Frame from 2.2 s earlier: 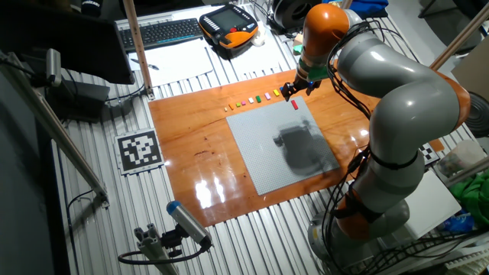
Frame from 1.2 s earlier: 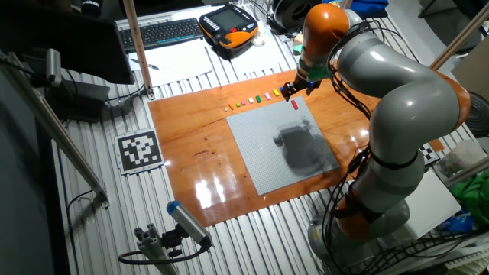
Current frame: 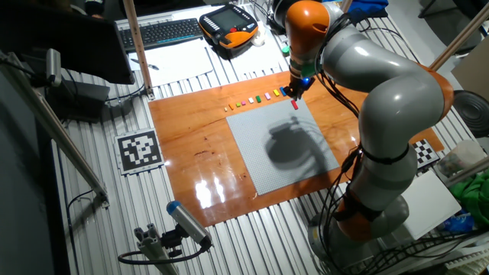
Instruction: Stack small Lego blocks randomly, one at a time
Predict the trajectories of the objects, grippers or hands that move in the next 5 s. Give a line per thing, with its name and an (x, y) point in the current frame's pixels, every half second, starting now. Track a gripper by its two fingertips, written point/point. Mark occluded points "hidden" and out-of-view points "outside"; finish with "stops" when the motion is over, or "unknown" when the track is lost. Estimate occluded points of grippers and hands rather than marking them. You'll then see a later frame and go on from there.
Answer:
gripper: (294, 100)/(298, 98) (296, 99)/(296, 99) (296, 99)/(296, 99) (296, 99)/(296, 99) (296, 99)/(296, 99) (296, 99)/(296, 99) (296, 99)/(296, 99) (296, 99)/(296, 99) (292, 94)/(298, 92) (287, 90)/(292, 87) (287, 84)/(287, 84)

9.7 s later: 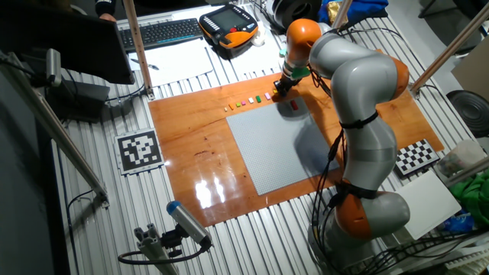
blue Lego brick: (283, 92) (283, 92) (284, 92) (289, 89) (293, 97) (295, 103) stops
gripper: (280, 92)/(285, 91) (280, 92)/(285, 91) (281, 92)/(284, 91) (285, 89)/(288, 88) (289, 97)/(293, 96) (292, 102)/(295, 101) stops

